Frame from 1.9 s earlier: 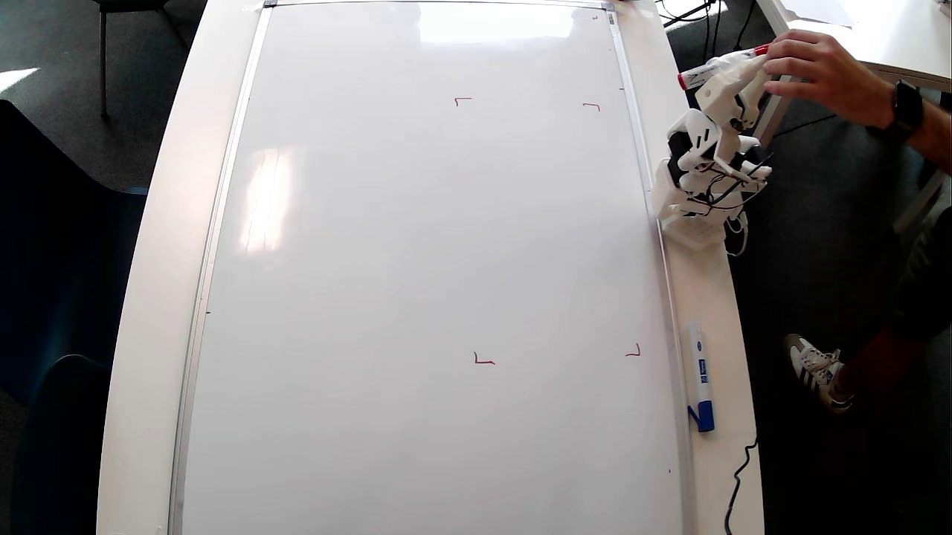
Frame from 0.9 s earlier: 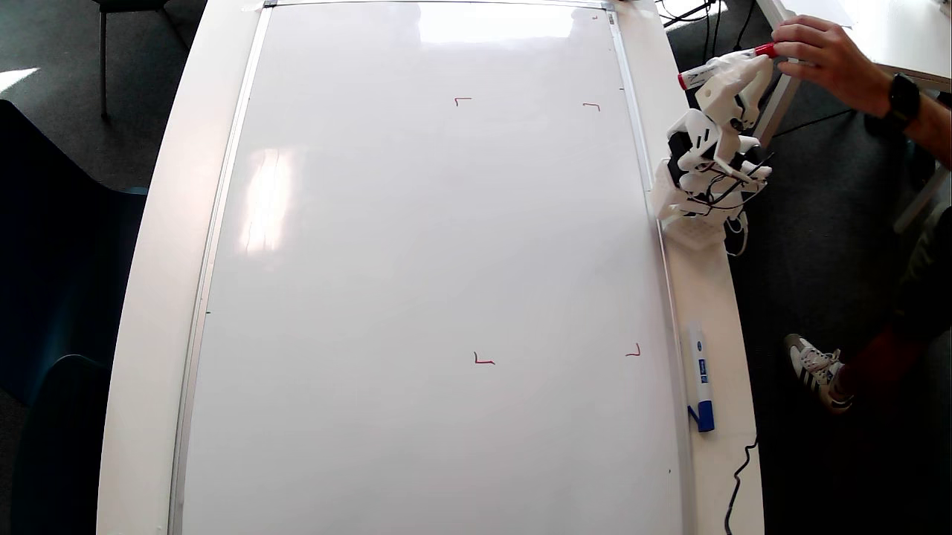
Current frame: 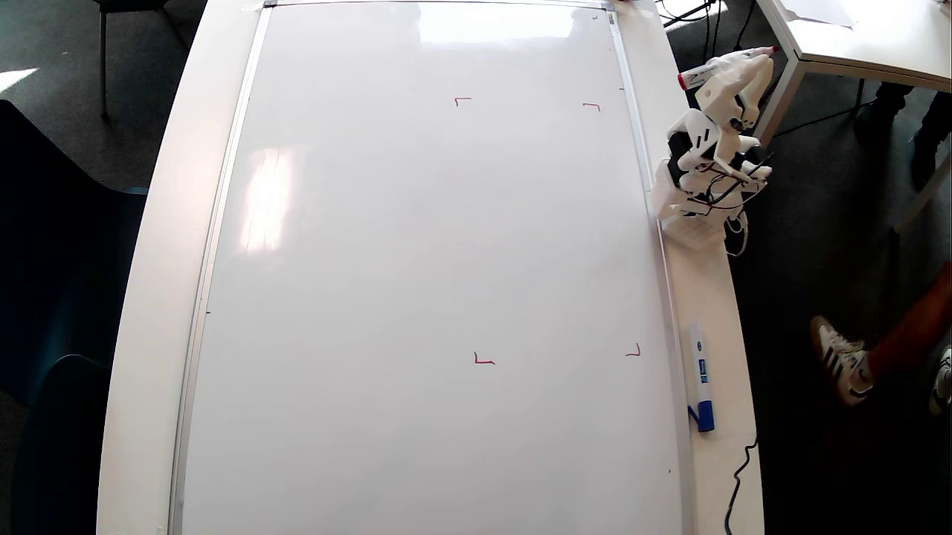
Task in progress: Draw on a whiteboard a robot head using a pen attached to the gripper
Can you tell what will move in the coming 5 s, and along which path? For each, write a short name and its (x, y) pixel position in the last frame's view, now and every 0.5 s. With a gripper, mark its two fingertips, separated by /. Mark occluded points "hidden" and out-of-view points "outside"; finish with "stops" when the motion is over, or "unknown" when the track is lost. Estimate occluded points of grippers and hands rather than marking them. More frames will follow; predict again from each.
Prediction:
red whiteboard marker: (723, 65) (722, 65) (720, 65) (694, 49) (652, 23) hidden (507, 79) (533, 140) (573, 172) (556, 196) (555, 217)
gripper: (769, 59)/(769, 59) (769, 59)/(769, 59) (769, 59)/(769, 59) (761, 43)/(761, 43) outside outside (466, 83)/(466, 83) (491, 170)/(491, 170) (538, 209)/(537, 209) (530, 230)/(530, 230) (537, 248)/(537, 248)

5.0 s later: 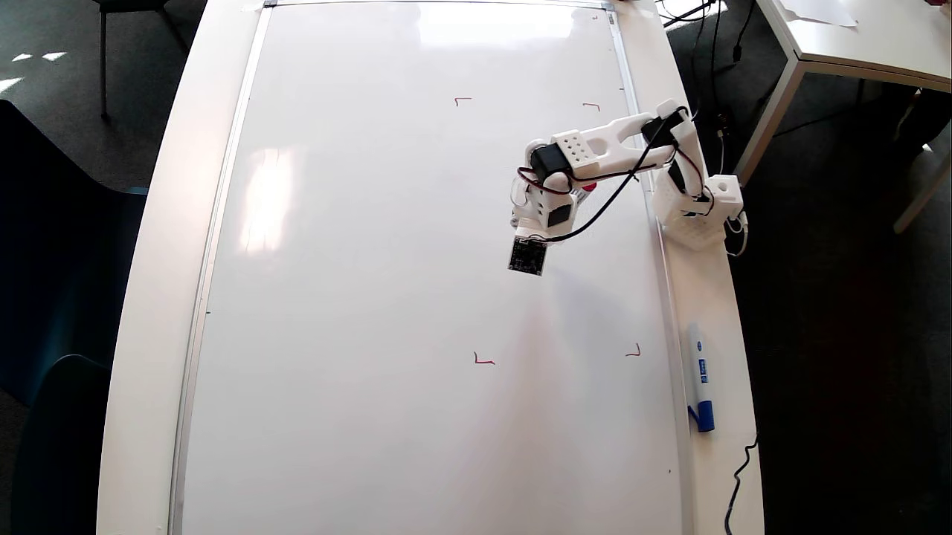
red whiteboard marker: (555, 217) (545, 228) (537, 239) (542, 244) (562, 240) (580, 235) (596, 229) (600, 203) (597, 165) (582, 148) (564, 136)
gripper: (537, 248)/(537, 248) (525, 258)/(525, 257) (510, 271)/(510, 271) (502, 281)/(502, 281) (521, 276)/(521, 276) (573, 269)/(573, 269) (586, 262)/(586, 262) (571, 234)/(571, 234) (570, 191)/(570, 191) (568, 151)/(568, 151) (551, 147)/(551, 147)

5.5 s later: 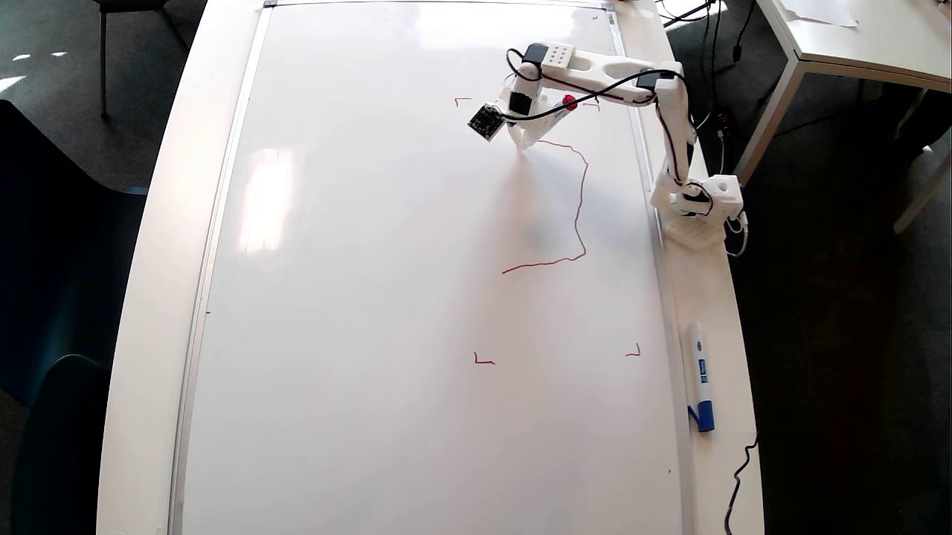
red whiteboard marker: (546, 123) (522, 131) (509, 166) (518, 213) (532, 240) (539, 244) (541, 235) (545, 214) (546, 201) (546, 202) (543, 210)
gripper: (513, 149)/(513, 149) (487, 157)/(487, 157) (476, 197)/(476, 197) (484, 250)/(485, 250) (500, 277)/(500, 277) (512, 276)/(512, 276) (507, 272)/(507, 272) (513, 244)/(513, 244) (513, 228)/(513, 228) (514, 229)/(514, 229) (511, 238)/(511, 238)

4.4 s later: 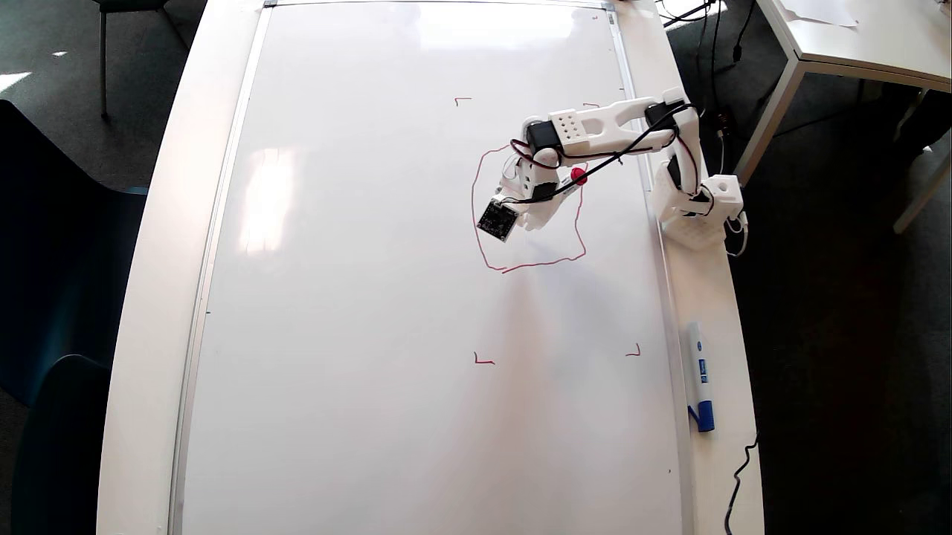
red whiteboard marker: (546, 201) (544, 210) (537, 213) (537, 215) (557, 215) (557, 215) (552, 215) (547, 215) (548, 204) (550, 188) (551, 161)
gripper: (514, 229)/(514, 229) (513, 238)/(513, 238) (500, 242)/(500, 242) (503, 247)/(503, 247) (530, 245)/(530, 245) (529, 228)/(529, 228) (511, 229)/(511, 229) (511, 246)/(511, 245) (511, 244)/(511, 244) (511, 213)/(511, 213) (511, 181)/(511, 181)

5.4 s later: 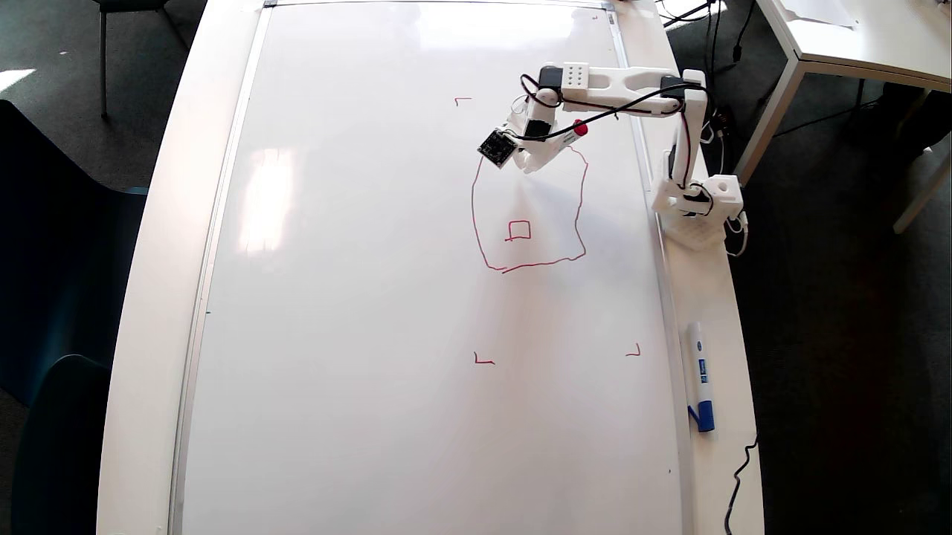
red whiteboard marker: (552, 147) (546, 149) (541, 151) (538, 162) (548, 170) (554, 164) (552, 152) (546, 152) (549, 147) (557, 163) (566, 179)
gripper: (512, 169)/(512, 169) (500, 166)/(500, 166) (502, 174)/(502, 174) (500, 188)/(500, 188) (511, 197)/(512, 197) (527, 187)/(527, 187) (515, 173)/(515, 173) (503, 174)/(503, 174) (503, 164)/(503, 164) (537, 205)/(537, 205) (540, 212)/(540, 212)

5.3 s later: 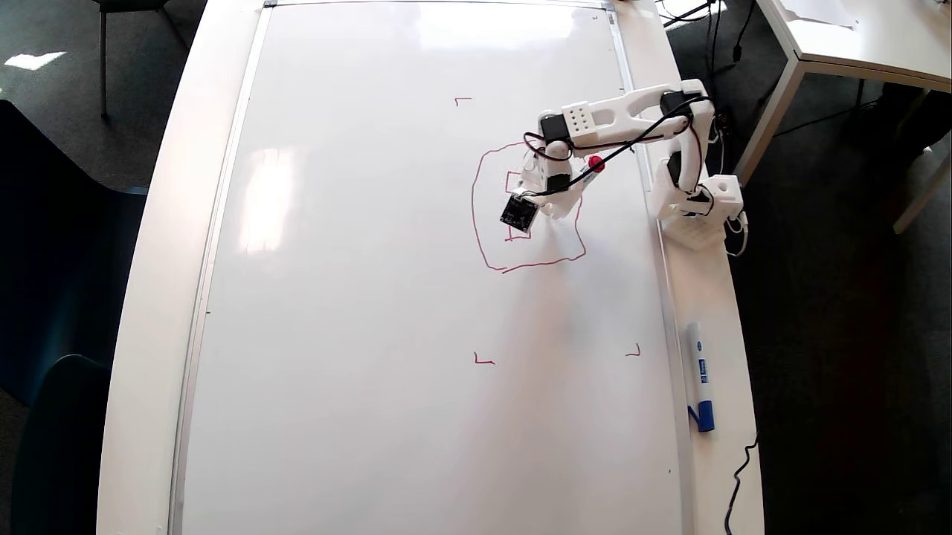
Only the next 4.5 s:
red whiteboard marker: (571, 189) (570, 191) (566, 177) (571, 177) (578, 180) (580, 183) (570, 186) (570, 186) (574, 180) (546, 172)
gripper: (541, 217)/(541, 217) (537, 222)/(537, 221) (536, 206)/(536, 206) (550, 203)/(550, 202) (552, 206)/(552, 206) (554, 214)/(554, 214) (536, 216)/(536, 216) (535, 214)/(535, 214) (533, 206)/(533, 206) (502, 196)/(502, 196)

